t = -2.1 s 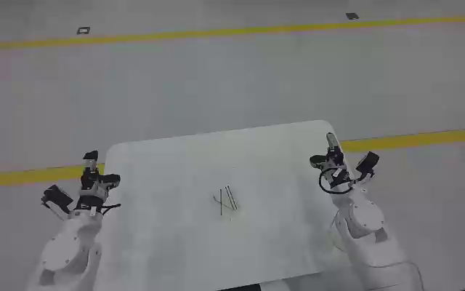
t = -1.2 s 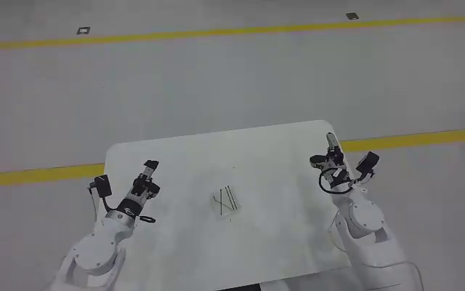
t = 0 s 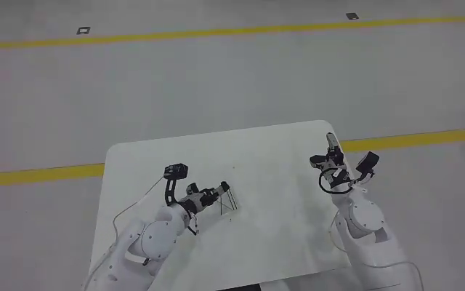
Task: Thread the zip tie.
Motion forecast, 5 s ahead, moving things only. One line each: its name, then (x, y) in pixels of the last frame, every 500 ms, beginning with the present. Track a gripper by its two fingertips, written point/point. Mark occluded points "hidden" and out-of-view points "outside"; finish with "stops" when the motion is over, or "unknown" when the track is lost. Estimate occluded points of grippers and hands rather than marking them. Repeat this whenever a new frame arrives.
left gripper: (227, 184)/(194, 186) (236, 190)/(202, 188) (248, 191)/(214, 184) (242, 193)/(208, 186) (243, 200)/(209, 193) (244, 203)/(210, 194) (239, 203)/(212, 194) (230, 204)/(213, 196) (230, 204)/(216, 198) stops

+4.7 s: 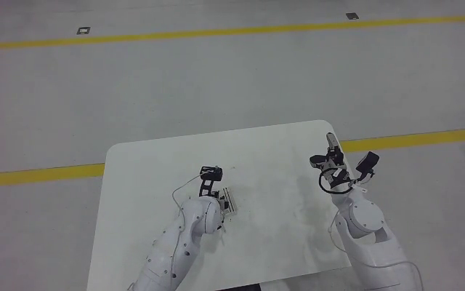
left gripper: (227, 205)/(214, 199) (229, 206)/(214, 201) (228, 206)/(214, 201) (227, 206)/(214, 202) (226, 205)/(215, 202) (223, 204)/(216, 202) (220, 204)/(216, 202) (219, 203)/(216, 202) (219, 203)/(216, 202) (225, 204)/(221, 203) (233, 205)/(229, 204)

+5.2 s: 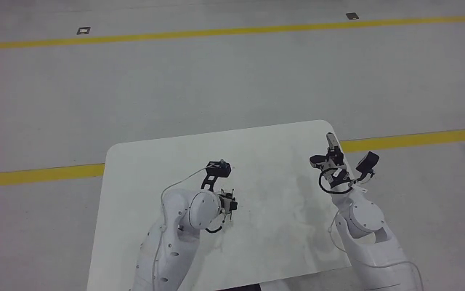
left gripper: (236, 205)/(232, 204) (241, 205)/(238, 205) (241, 205)/(239, 204) (234, 205)/(230, 203) (234, 207)/(229, 206) (235, 210)/(231, 208) (238, 214)/(234, 212) stops
right gripper: (329, 134)/(312, 160) (314, 141)/(302, 165) (286, 159)/(287, 177) (264, 175)/(280, 181) (254, 182)/(274, 180) (247, 185)/(267, 179) (241, 189)/(257, 182) (238, 191)/(249, 185) (235, 193)/(242, 187) (234, 194)/(238, 190) (235, 194)/(238, 192)

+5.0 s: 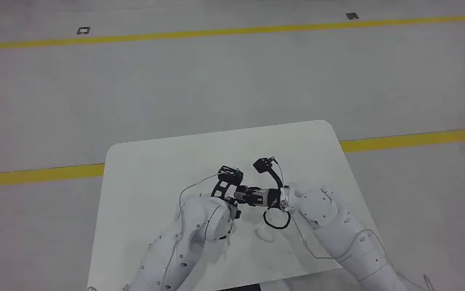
black zip tie: (233, 207) (234, 207) (235, 202) (236, 194) (237, 185) (235, 181) (234, 178) (231, 177) stops
left gripper: (240, 215)/(235, 212) (245, 214)/(231, 211) (251, 213)/(233, 211) (257, 212)/(238, 210) (254, 194)/(238, 201) (245, 183)/(235, 194) (236, 172)/(232, 188) (235, 170)/(232, 186) (235, 167)/(231, 185) (236, 165)/(233, 183) (236, 166)/(234, 181)
right gripper: (235, 194)/(238, 192) (236, 194)/(238, 192) (238, 189)/(240, 188) (242, 181)/(243, 183) (244, 173)/(244, 177) (245, 170)/(245, 174) (246, 167)/(245, 171) (242, 167)/(242, 171) (241, 167)/(240, 172) stops

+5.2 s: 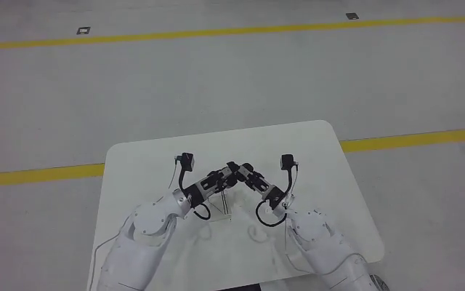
black zip tie: (228, 177) (229, 176) (228, 176) (227, 176) (225, 175) (221, 176) (207, 180) (191, 184) (179, 186) (172, 188) (168, 189)
left gripper: (236, 166)/(235, 180) (236, 169)/(235, 177) (236, 171)/(235, 175) (234, 171)/(233, 175) (231, 172)/(231, 175) (227, 172)/(227, 176) (211, 176)/(211, 180) (194, 180)/(195, 183) (182, 182)/(183, 185) (175, 183)/(176, 186) (171, 184)/(172, 187)
right gripper: (239, 168)/(238, 172) (239, 168)/(238, 172) (238, 168)/(238, 172) (244, 166)/(244, 173) (250, 163)/(250, 173) (260, 162)/(259, 176) (262, 162)/(262, 177) (251, 168)/(256, 180) (233, 178)/(246, 185) (222, 185)/(239, 189) (216, 190)/(234, 192)

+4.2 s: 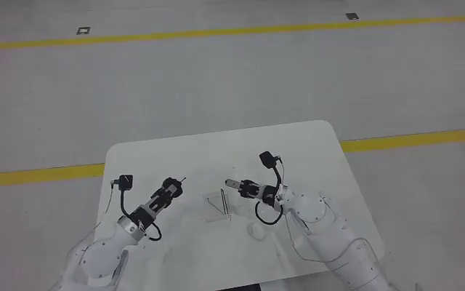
black zip tie: (174, 187) (170, 188) (167, 189) stops
left gripper: (177, 183)/(178, 186) (173, 184)/(174, 187) (169, 185)/(170, 188) stops
right gripper: (226, 182)/(242, 187) (220, 187)/(237, 190) (214, 192)/(233, 194) (209, 198)/(229, 198) (206, 204)/(228, 203) (198, 204)/(227, 198) (196, 206)/(229, 195) (195, 209)/(229, 195) (195, 211)/(229, 196) (202, 211)/(235, 195) (206, 207)/(234, 194)

